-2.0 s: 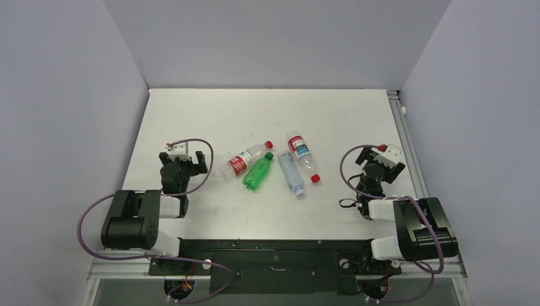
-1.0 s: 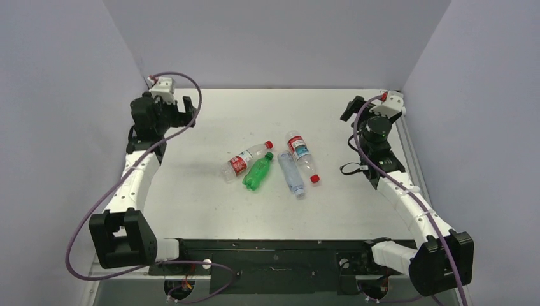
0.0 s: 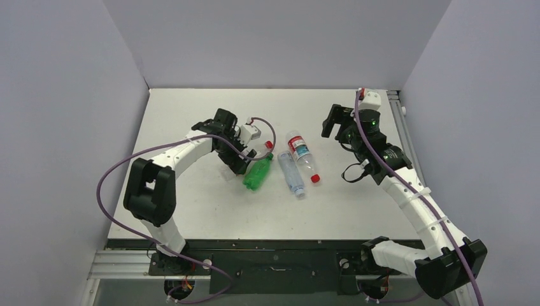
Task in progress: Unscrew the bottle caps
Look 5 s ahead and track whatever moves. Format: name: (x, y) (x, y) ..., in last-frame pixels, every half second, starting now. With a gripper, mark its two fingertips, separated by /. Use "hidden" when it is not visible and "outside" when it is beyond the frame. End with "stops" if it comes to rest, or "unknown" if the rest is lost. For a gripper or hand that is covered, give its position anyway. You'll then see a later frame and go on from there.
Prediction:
clear bottle with red label: (246, 160) (246, 160) (244, 136) (241, 123) (243, 126) (235, 133) (229, 142) (232, 147) (238, 153) (233, 141) (228, 142)
red bottle cap: (268, 145) (268, 145) (269, 119) (265, 103) (269, 99) (255, 104) (243, 111) (243, 114) (244, 114) hidden hidden
robot's left gripper: (231, 157)/(244, 172) (234, 160)/(245, 173) (237, 142)/(243, 148) (234, 130)/(240, 141) (243, 132)/(249, 143) (241, 123)/(254, 149) (237, 131)/(244, 146) (240, 134)/(246, 149) (249, 140)/(250, 156) (238, 127)/(245, 140) (234, 126)/(242, 139)
robot's right gripper: (324, 123)/(347, 128) (314, 124)/(338, 127) (291, 112)/(314, 118) (274, 89)/(294, 95) (259, 101)/(269, 100) (246, 106)/(253, 104) (234, 115)/(241, 112) (233, 117)/(241, 114) (238, 123)/(243, 116) (227, 106)/(252, 93) (226, 106)/(236, 102)

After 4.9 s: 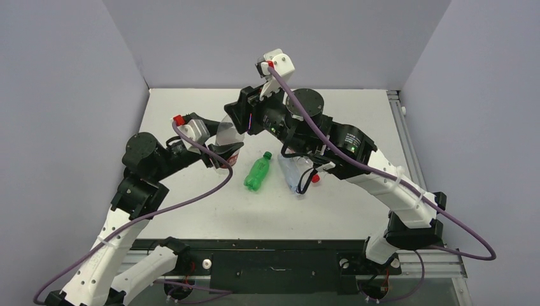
clear bottle with red label: (228, 142) (227, 143) (230, 147) (237, 160) (237, 153) (227, 142) (226, 142) (226, 142) (226, 143) (229, 146) (231, 169)
red bottle cap: hidden hidden hidden (240, 123) (245, 118) hidden hidden hidden hidden (233, 110) (237, 135)
robot's left gripper: (234, 126)/(242, 139) (233, 126)/(241, 139) (237, 128)/(244, 142) (248, 149)/(248, 166) (244, 133)/(249, 148) (232, 126)/(240, 140) (231, 126)/(240, 140) (232, 127)/(240, 140) (231, 126)/(239, 139) (233, 128)/(241, 141) (244, 157)/(242, 175)
robot's right gripper: (227, 106)/(237, 102) (223, 108)/(229, 105) (222, 112)/(228, 107) (227, 138)/(229, 130) (234, 114)/(258, 95) (218, 106)/(235, 99) (216, 107)/(229, 101) (216, 107)/(228, 102) (220, 107)/(230, 103) (220, 110)/(226, 106) (224, 149)/(225, 139)

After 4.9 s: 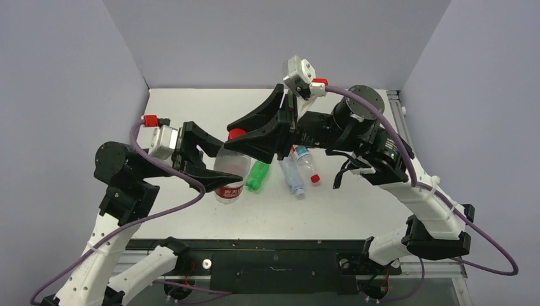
clear bottle with red label: (231, 170) (232, 164) (226, 148) (225, 144) (230, 158) (231, 158) (230, 152) (229, 153) (230, 152) (231, 152) (231, 165)
red bottle cap: (237, 135) (239, 129) hidden (229, 106) (235, 120) hidden hidden (234, 115) (235, 114) hidden (235, 133)
robot's left gripper: (244, 153)/(243, 171) (244, 149)/(244, 166) (233, 125)/(241, 139) (232, 126)/(239, 139) (239, 137)/(244, 151) (244, 155)/(243, 171) (238, 135)/(244, 149) (236, 135)/(242, 149) (237, 135)/(243, 148) (238, 134)/(244, 148) (242, 147)/(244, 163)
robot's right gripper: (224, 144)/(225, 135) (228, 147)/(237, 122) (211, 116)/(232, 105) (218, 109)/(226, 106) (225, 125)/(230, 119) (229, 150)/(235, 128) (213, 116)/(236, 101) (213, 118)/(226, 110) (222, 113)/(231, 108) (225, 112)/(232, 107) (222, 134)/(224, 125)

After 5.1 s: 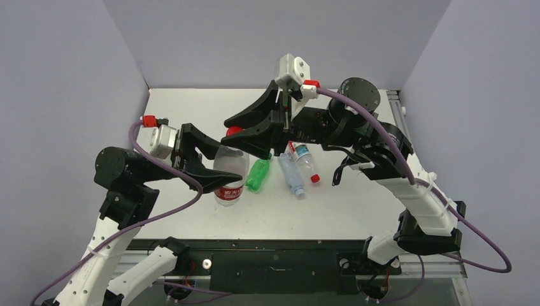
clear bottle with red label: (230, 171) (227, 160) (224, 150) (222, 149) (224, 150) (230, 159) (228, 163) (222, 149) (224, 150) (228, 157) (230, 162)
robot's left gripper: (242, 154)/(242, 170) (239, 148)/(241, 164) (231, 131)/(238, 144) (229, 131)/(236, 143) (230, 130)/(237, 143) (240, 145)/(243, 160) (239, 146)/(242, 161) (229, 128)/(236, 139) (225, 127)/(233, 138) (233, 139)/(239, 151) (240, 154)/(244, 165)
robot's right gripper: (221, 141)/(222, 131) (216, 140)/(230, 112) (206, 114)/(225, 102) (213, 106)/(225, 100) (215, 110)/(222, 106) (221, 135)/(224, 127) (216, 139)/(230, 112) (206, 106)/(236, 93) (215, 101)/(223, 98) (242, 101)/(247, 96) (327, 138)/(333, 139)

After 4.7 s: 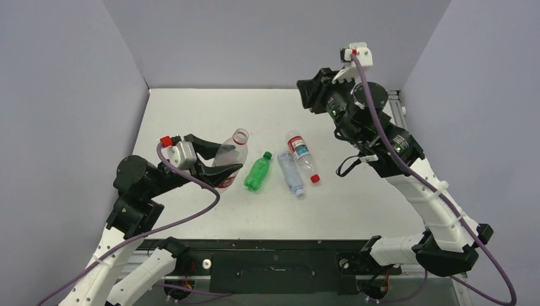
clear bottle with red label: (230, 160) (230, 164) (230, 165) (232, 163) (234, 162) (233, 165) (233, 156) (239, 131) (245, 120) stops
robot's left gripper: (237, 148)/(242, 160) (239, 159)/(244, 169) (236, 155)/(242, 166) (237, 153)/(243, 163) (239, 150)/(244, 160) (239, 151)/(244, 160) (233, 143)/(247, 168) (208, 150)/(230, 170) (203, 157)/(226, 174) stops
robot's right gripper: (298, 83)/(304, 82) (334, 153)/(339, 155) (341, 167)/(346, 169) (340, 164)/(352, 171) (279, 110)/(299, 109) (225, 139)/(241, 129) (231, 133)/(237, 129) (235, 105)/(241, 102) (236, 100)/(242, 99) (244, 105)/(250, 104) (240, 110)/(257, 107)

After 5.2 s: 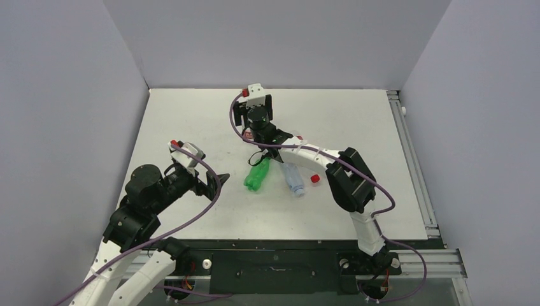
green plastic bottle: (258, 172) (258, 172) (258, 172) (258, 172) (258, 172) (260, 164) (260, 158) (258, 156) stops
robot's left gripper: (207, 155)/(229, 172) (208, 153)/(230, 170) (236, 155)/(255, 166) (250, 157)/(269, 167) (252, 162)/(271, 173) (258, 171)/(265, 176) (269, 148)/(277, 159) (264, 148)/(271, 164) (257, 147)/(264, 164) (259, 140)/(268, 157) (269, 150)/(270, 172)
robot's right gripper: (239, 109)/(257, 106) (248, 106)/(269, 104) (289, 125)/(311, 128) (315, 126)/(337, 132) (322, 127)/(343, 133) (325, 128)/(343, 134) (297, 122)/(315, 126) (261, 133)/(276, 127) (256, 133)/(267, 130) (256, 126)/(261, 124) (252, 142)/(254, 134)

